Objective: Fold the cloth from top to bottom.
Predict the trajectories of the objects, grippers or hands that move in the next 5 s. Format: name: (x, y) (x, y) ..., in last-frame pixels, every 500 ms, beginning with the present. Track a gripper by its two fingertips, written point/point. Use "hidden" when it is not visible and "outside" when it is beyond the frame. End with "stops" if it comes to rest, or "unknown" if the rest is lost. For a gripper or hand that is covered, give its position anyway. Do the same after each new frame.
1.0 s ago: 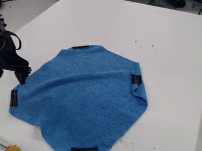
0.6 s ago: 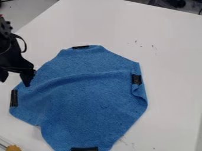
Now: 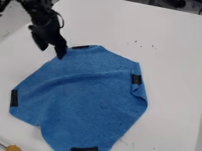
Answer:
blue cloth: (82, 98) (82, 98) (82, 98) (82, 98) (82, 98) (82, 98) (82, 98) (79, 87) (79, 79) (80, 86) (80, 92)
black robot gripper: (43, 51)/(60, 60) (65, 35)/(79, 43) (68, 38)/(82, 46) (70, 41)/(84, 49) (75, 44)/(85, 50) (80, 47)/(86, 51) (83, 49)/(86, 51) (76, 37)/(79, 39) (75, 27)/(79, 28) (73, 53)/(76, 54) (73, 82)/(76, 83)

